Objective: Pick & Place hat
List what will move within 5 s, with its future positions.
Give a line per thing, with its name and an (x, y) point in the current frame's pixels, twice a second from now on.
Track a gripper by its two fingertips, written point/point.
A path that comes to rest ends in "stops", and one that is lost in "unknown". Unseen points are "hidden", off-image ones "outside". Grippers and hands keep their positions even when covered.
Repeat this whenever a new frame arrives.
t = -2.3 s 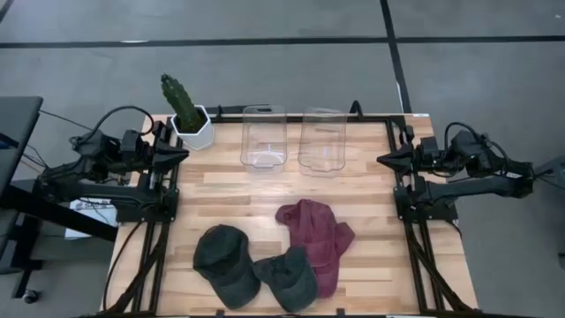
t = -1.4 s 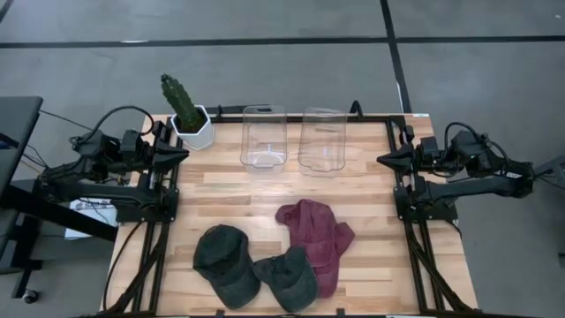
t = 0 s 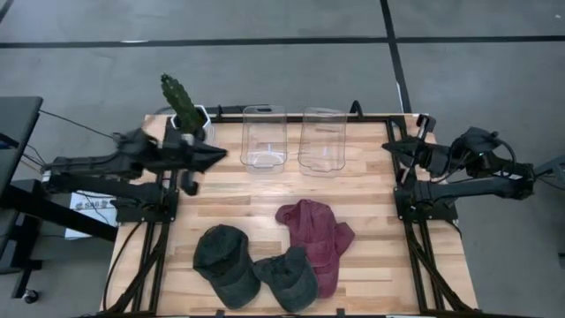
robot's left gripper: (234, 155)/(234, 157) (260, 196)/(260, 197) (252, 213)/(252, 214) (244, 227)/(244, 228) (245, 222)/(245, 223) (247, 215)/(247, 217) (247, 218)/(247, 219) (245, 231)/(244, 232) stops
robot's right gripper: (379, 147)/(379, 147) (370, 162)/(370, 162) (333, 179)/(333, 179) (332, 204)/(332, 204) (335, 239)/(335, 239) (335, 257)/(335, 257) (322, 273)/(322, 273) (313, 262)/(313, 258) (320, 264)/(320, 254) (326, 265)/(326, 255) (329, 249)/(332, 241)

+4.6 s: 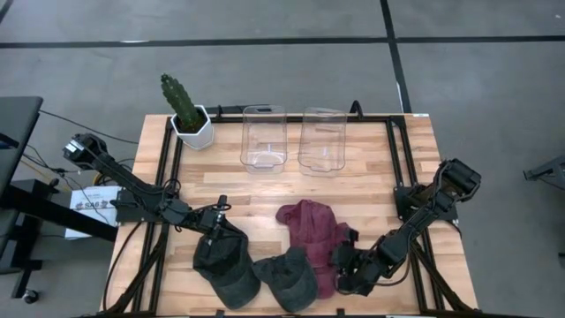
maroon baseball cap: (309, 231) (309, 231) (308, 231) (307, 231) (300, 229) (296, 227) (290, 226) stops
robot's right gripper: (329, 260)/(330, 251) (329, 249)/(331, 241) (333, 263)/(334, 254) (331, 256)/(333, 249) (323, 253)/(324, 246) (319, 250)/(321, 243) (313, 250)/(315, 242) (309, 246)/(311, 239) (304, 244)/(305, 237) (305, 229)/(309, 222) (313, 224)/(318, 217)

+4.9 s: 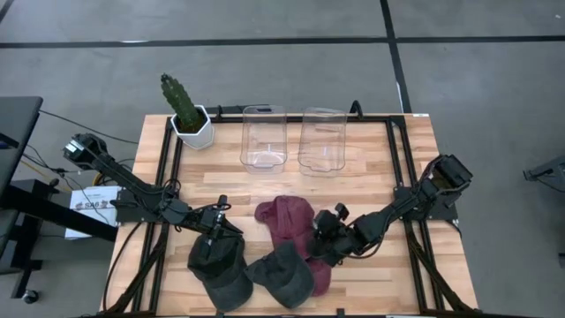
maroon baseball cap: (288, 224) (288, 224) (289, 224) (294, 218) (304, 202) (307, 199) (301, 200) (292, 202) (286, 202) stops
robot's left gripper: (243, 235)/(243, 236) (243, 235)/(243, 236) (243, 235)/(243, 236) (243, 234)/(243, 236) (246, 230)/(246, 231) (261, 228)/(260, 229) (276, 233)/(273, 239) (277, 236)/(273, 242) (278, 232)/(275, 238) (280, 224)/(277, 231) (281, 224)/(277, 231)
robot's right gripper: (310, 225)/(314, 219) (305, 218)/(313, 207) (298, 215)/(306, 204) (302, 212)/(302, 212) (310, 199)/(310, 199) (320, 198)/(320, 198) (309, 205)/(309, 205) (299, 200)/(299, 200) (300, 202)/(300, 202) (296, 205)/(296, 205) (298, 209)/(298, 209)

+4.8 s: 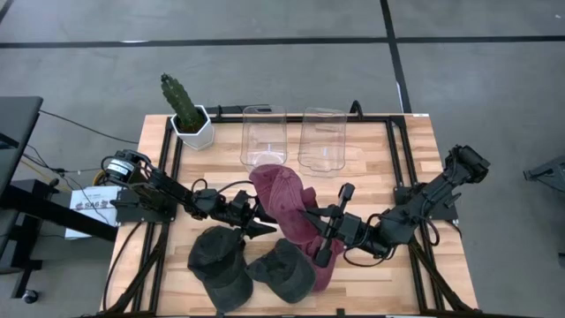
maroon baseball cap: (286, 201) (287, 203) (287, 204) (287, 207) (285, 212) (283, 219) (282, 223) (282, 227) (281, 229) (282, 235) (282, 241)
robot's left gripper: (280, 224)/(277, 231) (281, 224)/(278, 231) (281, 224)/(278, 231) (280, 224)/(277, 231) (277, 231)/(274, 237) (272, 241)/(270, 244) (268, 251)/(268, 251) (267, 240)/(267, 240) (266, 247)/(265, 247) stops
robot's right gripper: (298, 208)/(298, 208) (299, 211)/(299, 211) (299, 213)/(299, 213) (300, 215)/(300, 215) (299, 212)/(299, 212) (301, 218)/(301, 218) (306, 232)/(307, 231) (327, 202)/(328, 202) (314, 151)/(315, 151) (283, 181)/(283, 181) (285, 203)/(285, 203)

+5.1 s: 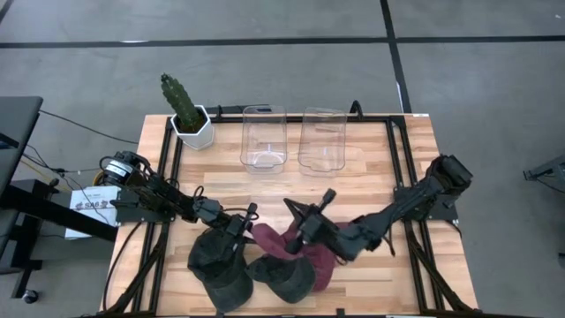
maroon baseball cap: (282, 240) (286, 244) (284, 249) (280, 260) (280, 260) (280, 260) (281, 259) (285, 254) (292, 246) (300, 238) (309, 195)
robot's left gripper: (267, 246)/(267, 246) (265, 250)/(265, 250) (261, 256)/(261, 256) (256, 262)/(256, 262) (256, 262)/(256, 262) (257, 261)/(257, 262) (257, 261)/(257, 262) (258, 260)/(257, 262) (260, 258)/(255, 264) (267, 247)/(261, 256) (272, 235)/(268, 245)
robot's right gripper: (284, 197)/(284, 197) (287, 173)/(287, 173) (309, 193)/(309, 193) (307, 254)/(310, 240) (300, 273)/(299, 252) (298, 281)/(296, 261) (294, 276)/(292, 260) (293, 268)/(293, 268) (291, 261)/(291, 261) (303, 236)/(303, 236) (320, 175)/(320, 175)

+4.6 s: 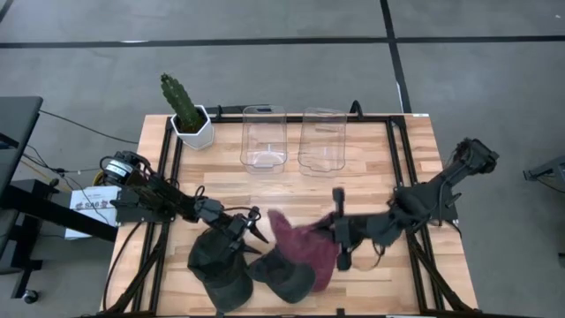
maroon baseball cap: (301, 237) (311, 185) (321, 133) (325, 116) (324, 120) stops
robot's left gripper: (269, 244)/(263, 253) (272, 234)/(268, 243) (272, 198)/(270, 208) (267, 183)/(266, 193) (261, 173)/(260, 183) (260, 172)/(259, 183) (260, 173)/(259, 183) (260, 173)/(259, 183) (260, 173)/(259, 183) (260, 173)/(259, 183) (259, 197)/(255, 207)
robot's right gripper: (306, 226)/(306, 226) (323, 163)/(323, 163) (331, 113)/(331, 113) (330, 100)/(330, 100) (328, 104)/(328, 104) (325, 108)/(325, 108) (325, 107)/(325, 107) (326, 108)/(326, 105) (329, 108)/(331, 99) (335, 112)/(337, 102) (324, 169)/(320, 160)

